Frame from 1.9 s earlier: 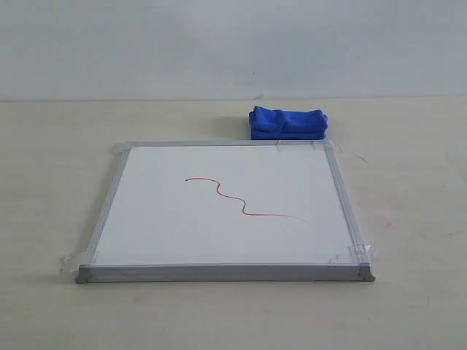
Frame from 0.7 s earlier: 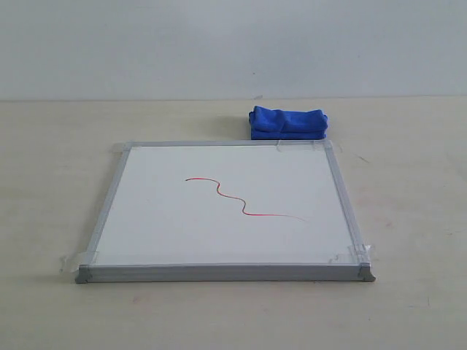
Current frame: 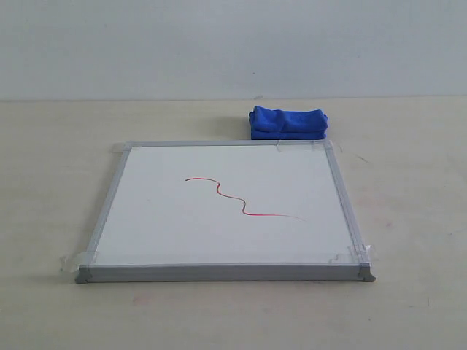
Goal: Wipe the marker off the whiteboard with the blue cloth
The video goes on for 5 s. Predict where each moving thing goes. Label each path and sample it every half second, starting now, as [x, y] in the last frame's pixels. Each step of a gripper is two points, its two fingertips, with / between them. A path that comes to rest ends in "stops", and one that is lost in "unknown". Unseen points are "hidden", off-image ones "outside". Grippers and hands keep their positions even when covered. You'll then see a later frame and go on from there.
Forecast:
blue cloth: [288, 124] [288, 124] [288, 124] [288, 124] [288, 124] [288, 125] [289, 121] [234, 131] [240, 142] [265, 151] [199, 178]
black robot gripper: outside [341, 67]/[375, 69] [268, 76]/[297, 83] [253, 97]/[280, 104] [262, 116]/[296, 116] [268, 129]/[298, 129] [279, 126]/[294, 126] [230, 139]/[240, 137] [232, 152]/[243, 149] [251, 163]/[263, 160] [192, 190]/[203, 186]

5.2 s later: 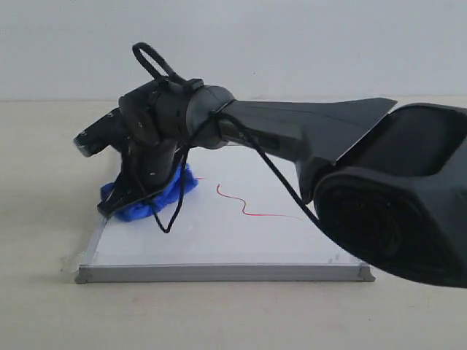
blue cloth: [149, 192] [222, 158] [209, 161] [196, 165] [182, 168] [206, 177] [230, 187] [238, 185] [249, 177] [218, 184] [256, 195]
black robot gripper: [147, 205]/[158, 201] [219, 168]/[230, 165] [206, 171]/[217, 168] [193, 175]/[204, 172] [180, 178]/[191, 175] [203, 189]/[214, 186] [225, 201]/[237, 197] [233, 197]/[244, 194] [242, 185]/[253, 183] [214, 196]/[225, 192] [252, 210]/[263, 207]

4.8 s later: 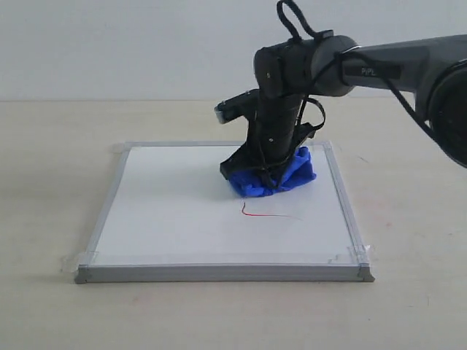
blue cloth: [272, 173] [231, 228] [218, 241] [218, 238] [246, 220] [275, 201] [271, 192] [295, 193] [398, 165] [391, 188] [385, 209]
black robot gripper: [268, 187]/[279, 183] [228, 246]/[240, 242] [212, 258]/[224, 254] [210, 255]/[222, 251] [239, 234]/[251, 231] [268, 212]/[280, 211] [266, 201]/[277, 198] [290, 202]/[300, 197] [404, 157]/[413, 162] [395, 179]/[403, 185] [386, 199]/[394, 205]

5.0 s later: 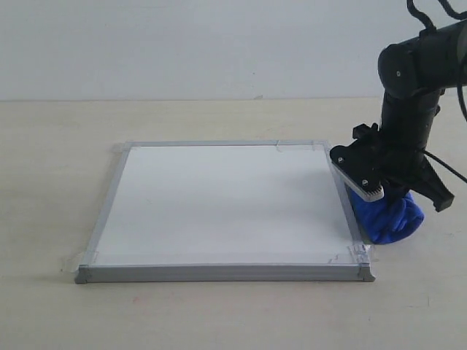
blue cloth: [385, 209] [379, 206] [375, 206] [377, 204] [378, 203] stops
black robot gripper: [386, 199]/[394, 205] [377, 202]/[385, 208] [369, 198]/[378, 205] [368, 190]/[381, 207] [367, 181]/[383, 209] [372, 135]/[400, 141] [376, 106]/[403, 115] outside outside outside outside

